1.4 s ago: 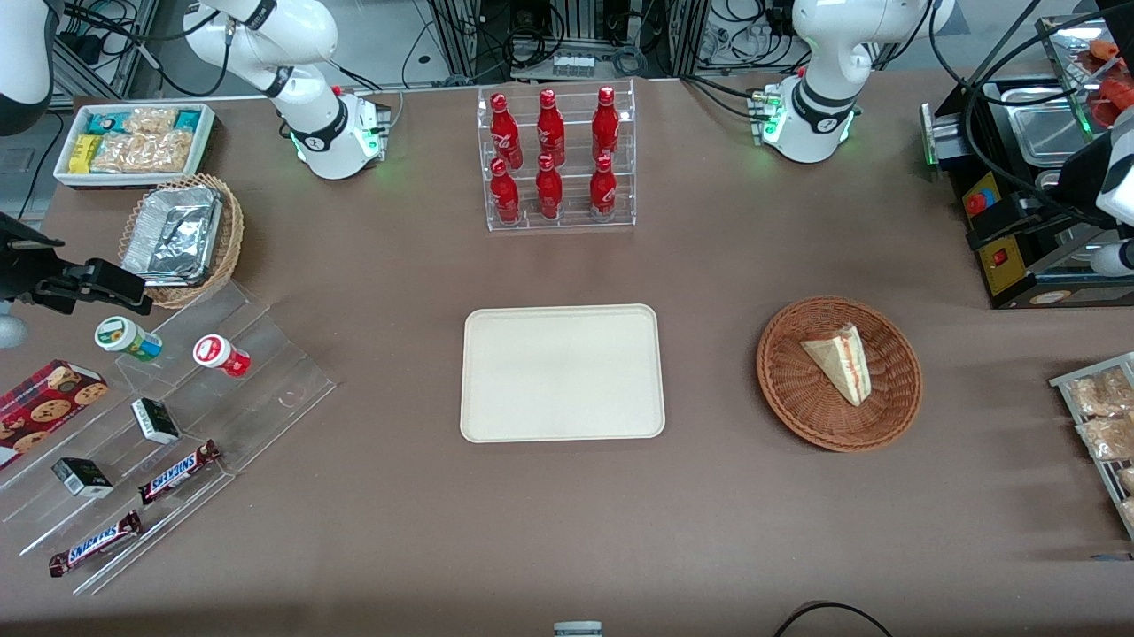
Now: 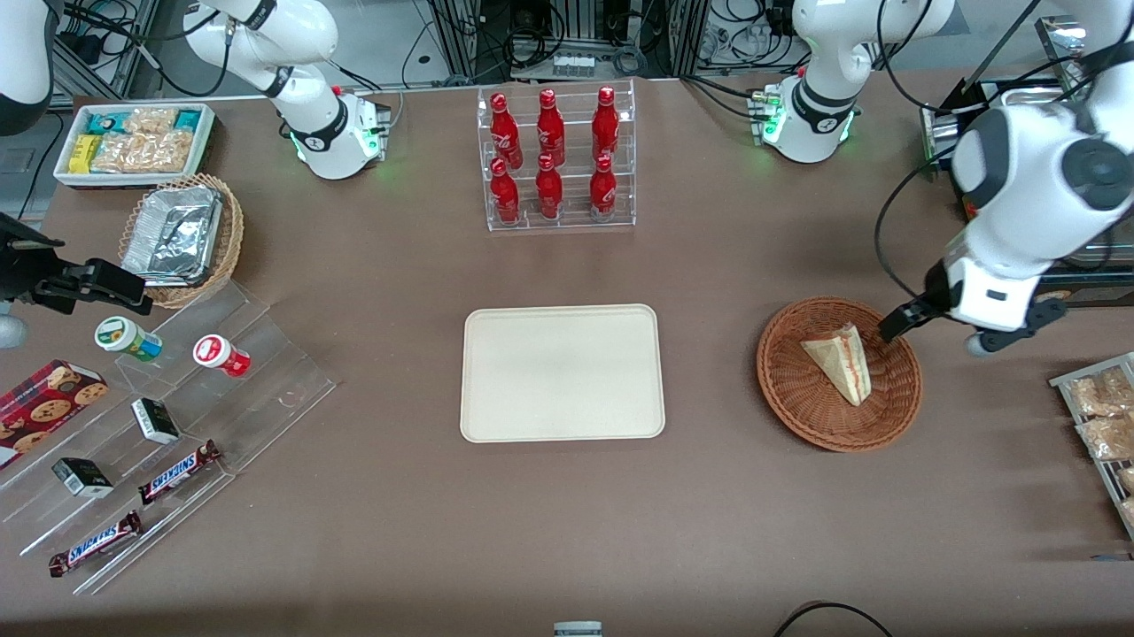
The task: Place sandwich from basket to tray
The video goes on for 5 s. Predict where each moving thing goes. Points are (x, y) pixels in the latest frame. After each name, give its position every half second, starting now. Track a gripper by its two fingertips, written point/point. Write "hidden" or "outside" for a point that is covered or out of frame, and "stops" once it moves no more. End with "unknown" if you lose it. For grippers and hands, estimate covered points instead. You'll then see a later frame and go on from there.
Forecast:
triangular sandwich: (840, 361) (840, 361) (840, 361) (840, 361) (840, 361) (842, 363) (840, 369) (813, 370) (744, 366) (673, 369) (629, 380)
right gripper: (948, 338)/(989, 320) (899, 349)/(935, 330) (867, 361)/(901, 341) (853, 364)/(886, 345) (842, 366)/(874, 349) (842, 367)/(867, 352) (842, 372)/(868, 358) (811, 374)/(838, 361) (739, 368)/(767, 361) (663, 370)/(691, 366) (616, 381)/(643, 379)

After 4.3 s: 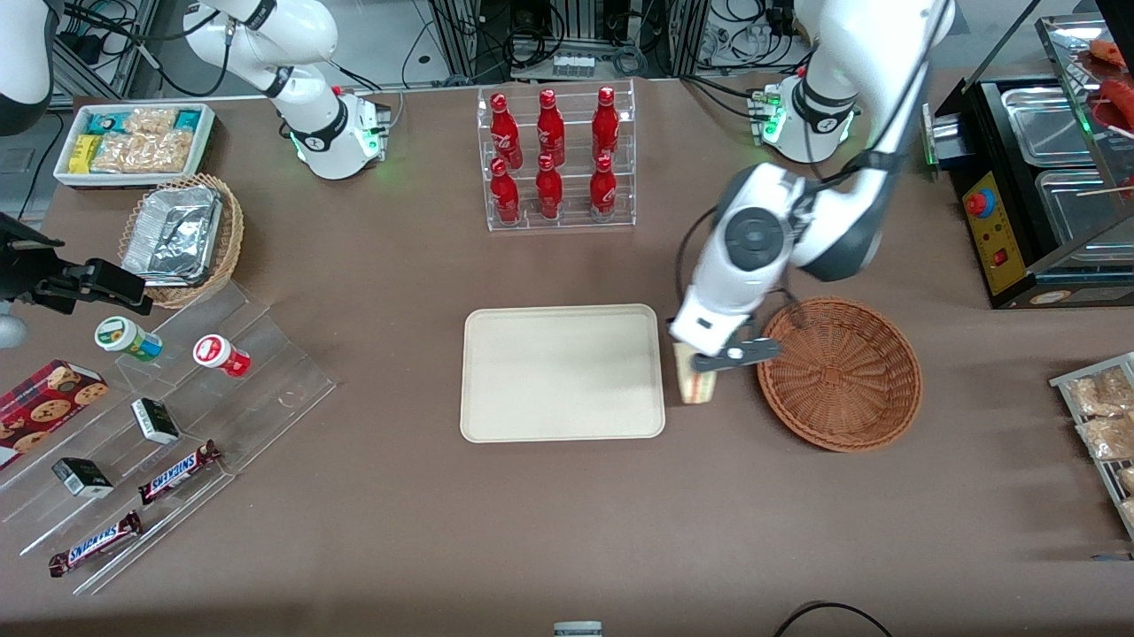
triangular sandwich: (695, 364) (650, 375) (621, 379) (612, 375) stops
right gripper: (686, 364)/(714, 359) (639, 376)/(666, 373) (609, 381)/(636, 379) (600, 377)/(626, 375) (595, 373)/(622, 371) (590, 373)/(626, 370) (632, 397)/(672, 390) (705, 412)/(746, 403) (802, 397)/(845, 387) (900, 381)/(945, 371) (967, 320)/(1013, 311)

